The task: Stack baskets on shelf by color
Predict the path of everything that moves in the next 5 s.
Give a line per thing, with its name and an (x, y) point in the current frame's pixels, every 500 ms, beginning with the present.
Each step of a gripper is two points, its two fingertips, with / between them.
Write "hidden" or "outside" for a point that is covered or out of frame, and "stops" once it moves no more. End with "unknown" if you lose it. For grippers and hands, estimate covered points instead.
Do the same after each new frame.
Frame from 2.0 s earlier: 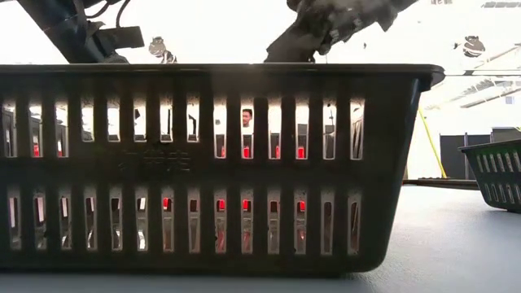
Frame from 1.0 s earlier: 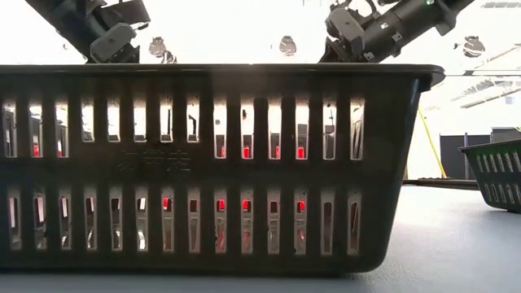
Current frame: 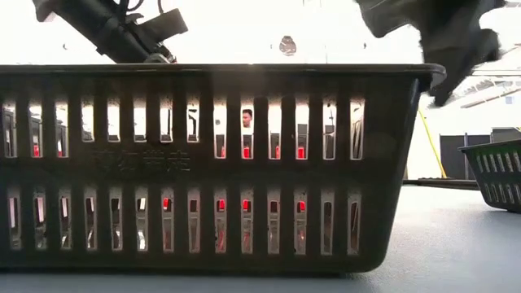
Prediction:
black slotted basket: (506, 175) (506, 175) (510, 160) (466, 110) (360, 74) (274, 66) (228, 97) (213, 119) (211, 130) (210, 139) (210, 141)
robot's left gripper: (196, 104)/(197, 110) (200, 107)/(201, 112) (193, 113)/(195, 118) (180, 122)/(182, 128) (175, 122)/(179, 128) (138, 103)/(141, 105) (137, 85)/(141, 84) (136, 86)/(141, 86) (139, 84)/(144, 82) (136, 87)/(141, 85) (135, 88)/(140, 86)
robot's right gripper: (442, 92)/(447, 101) outside outside (427, 113)/(427, 113) (341, 72)/(341, 72) (240, 42)/(240, 42) (199, 97)/(199, 97) (192, 124)/(192, 124) (197, 132)/(197, 132) (200, 145)/(200, 145) (202, 144)/(202, 144)

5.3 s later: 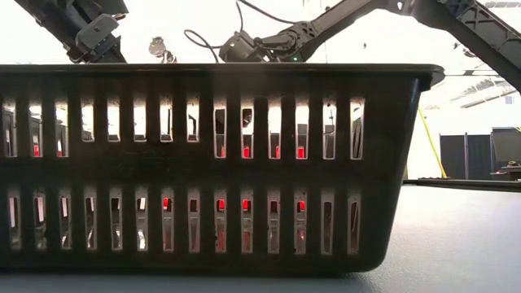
robot's left gripper: (135, 88)/(140, 86) (133, 89)/(138, 88) (122, 95)/(126, 92) (147, 86)/(148, 81) (163, 63)/(160, 52) (177, 61)/(175, 52) (186, 76)/(188, 71) (187, 83)/(192, 79) (188, 86)/(193, 83) (192, 77)/(199, 72) (188, 79)/(193, 72)
robot's right gripper: (205, 145)/(207, 144) (195, 131)/(199, 131) (223, 73)/(226, 75) (271, 45)/(269, 51) (285, 48)/(279, 50) (297, 79)/(291, 72) (303, 91)/(296, 85) (302, 127)/(292, 121) (327, 127)/(316, 122) (318, 122)/(308, 118) (301, 114)/(290, 106)

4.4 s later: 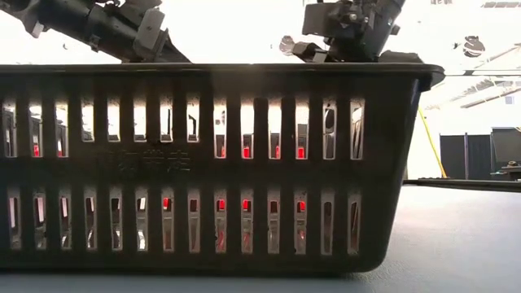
green plastic basket: hidden hidden hidden hidden hidden hidden hidden hidden (244, 151) (248, 142) (265, 73)
robot's left gripper: (192, 77)/(199, 71) (188, 79)/(194, 73) (178, 82)/(178, 73) (175, 79)/(176, 72) (178, 85)/(181, 78) (174, 92)/(177, 86) (173, 93)/(176, 87) (173, 93)/(176, 87) (173, 93)/(176, 87) (178, 84)/(181, 76) (181, 76)/(185, 67)
robot's right gripper: (325, 125)/(315, 121) (296, 111)/(286, 104) (289, 108)/(274, 94) (297, 125)/(279, 111) (325, 136)/(304, 124) (311, 153)/(290, 139) (313, 164)/(292, 149) (303, 166)/(283, 150) (294, 166)/(286, 160) (294, 153)/(293, 152) (307, 63)/(306, 63)

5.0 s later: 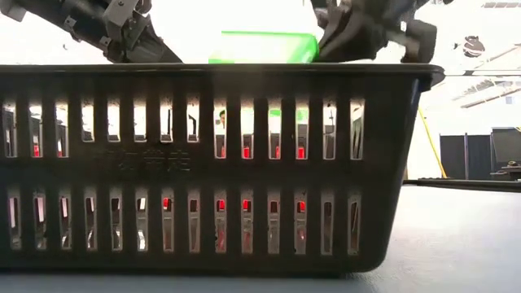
green plastic basket: (265, 73) (298, 90) (326, 105) (332, 117) (332, 121) (333, 134) (333, 138) hidden hidden hidden hidden
red slotted basket: (246, 189) (246, 189) (246, 189) (246, 189) (246, 189) (246, 189) (246, 189) (246, 189) (246, 189) (246, 189) (246, 174)
robot's left gripper: (181, 76)/(185, 67) (182, 75)/(186, 65) (182, 74)/(186, 64) (181, 76)/(184, 67) (180, 78)/(183, 70) (179, 79)/(182, 71) (179, 80)/(182, 71) (179, 80)/(182, 72) (167, 98)/(170, 91) stops
robot's right gripper: (307, 63)/(306, 63) (291, 53)/(291, 52) (320, 103)/(320, 103) (327, 117)/(327, 117) (328, 122)/(328, 122) (334, 132)/(333, 132) (334, 128)/(332, 125) (302, 92)/(295, 93) (296, 109)/(280, 103) (320, 129)/(304, 124) (316, 173)/(303, 167)

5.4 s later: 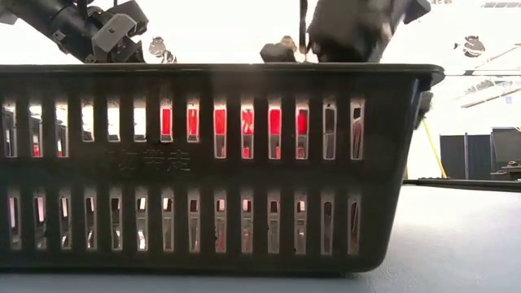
red slotted basket: (246, 145) (245, 49) (263, 87) (266, 125) (268, 132) (270, 139) stops
robot's left gripper: (165, 101)/(168, 94) (165, 101)/(169, 95) (168, 100)/(172, 94) (166, 102)/(170, 97) (168, 100)/(172, 94) (168, 100)/(172, 94) (167, 100)/(171, 95) (166, 102)/(170, 96) (167, 101)/(172, 95) (172, 102)/(178, 96) (176, 101)/(180, 96)
robot's right gripper: (295, 147)/(294, 147) (256, 33)/(256, 33) (270, 95)/(270, 95) (277, 121)/(277, 121) (284, 137)/(284, 137) (283, 134)/(283, 133) (280, 106)/(280, 107) (283, 76)/(285, 75) (274, 109)/(275, 106) (272, 111)/(274, 107) (272, 130)/(273, 127)

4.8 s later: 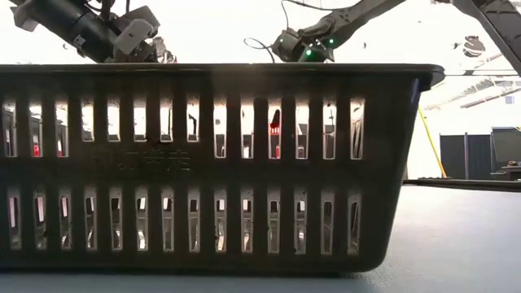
red slotted basket: (270, 140) (270, 140) (269, 137) (269, 128) (271, 126) (272, 123) (276, 123) (283, 135) stops
robot's right gripper: (272, 128)/(273, 124) (273, 129)/(274, 127) (274, 124)/(274, 123) (274, 115)/(274, 115) (274, 107)/(274, 107) (271, 96)/(270, 96) (275, 102)/(275, 102) (278, 117)/(278, 118) (273, 94)/(275, 99) (267, 112)/(269, 112) (280, 104)/(280, 101)

